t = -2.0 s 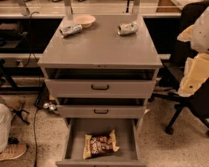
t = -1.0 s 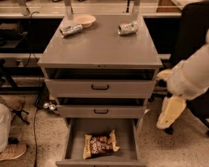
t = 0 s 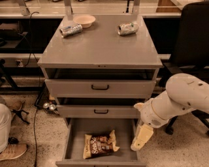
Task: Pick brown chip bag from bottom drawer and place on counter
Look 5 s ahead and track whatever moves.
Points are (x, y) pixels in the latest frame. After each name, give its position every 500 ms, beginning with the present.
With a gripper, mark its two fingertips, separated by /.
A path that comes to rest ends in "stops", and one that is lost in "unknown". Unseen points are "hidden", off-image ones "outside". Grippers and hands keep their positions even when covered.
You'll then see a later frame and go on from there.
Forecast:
brown chip bag: (100, 145) (100, 145) (100, 145) (100, 145) (100, 145) (100, 145) (100, 145) (100, 145) (99, 145) (100, 145) (99, 141)
robot gripper: (134, 149)/(135, 106) (126, 153)/(130, 116) (114, 160)/(122, 130) (114, 160)/(122, 131) (111, 156)/(119, 130) (108, 154)/(116, 131) (107, 154)/(114, 132) (106, 154)/(112, 134) (106, 150)/(109, 141) (107, 146)/(109, 141) (108, 141)/(109, 137)

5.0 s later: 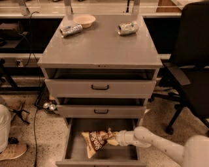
brown chip bag: (99, 141) (103, 138) (106, 142) (110, 138) (116, 134) (116, 129) (115, 123) (125, 108) (134, 97) (135, 96) (137, 78)
robot gripper: (108, 141)/(109, 137) (114, 139)/(115, 134) (117, 142)/(118, 137) (122, 139)/(123, 134) (129, 136)/(130, 130) (129, 130)/(131, 125) (129, 125)/(131, 119) (140, 112)/(143, 106) (148, 99)/(151, 93) (148, 98)/(151, 91) (150, 80)/(153, 72)

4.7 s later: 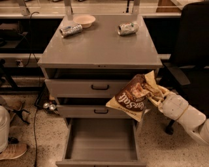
brown chip bag: (135, 95) (138, 69) (141, 43) (149, 37) (146, 36) (135, 27) (124, 19) (119, 17) (113, 20) (106, 26) (101, 30)
robot gripper: (149, 97)/(151, 91) (151, 71)/(154, 63) (154, 46)/(157, 36) (160, 41)/(164, 31) (157, 39)/(160, 29) (146, 29)/(150, 19) (136, 19)/(139, 9) (130, 16)/(132, 6) (122, 16)/(124, 8) (115, 20)/(115, 12) (110, 23)/(111, 14)

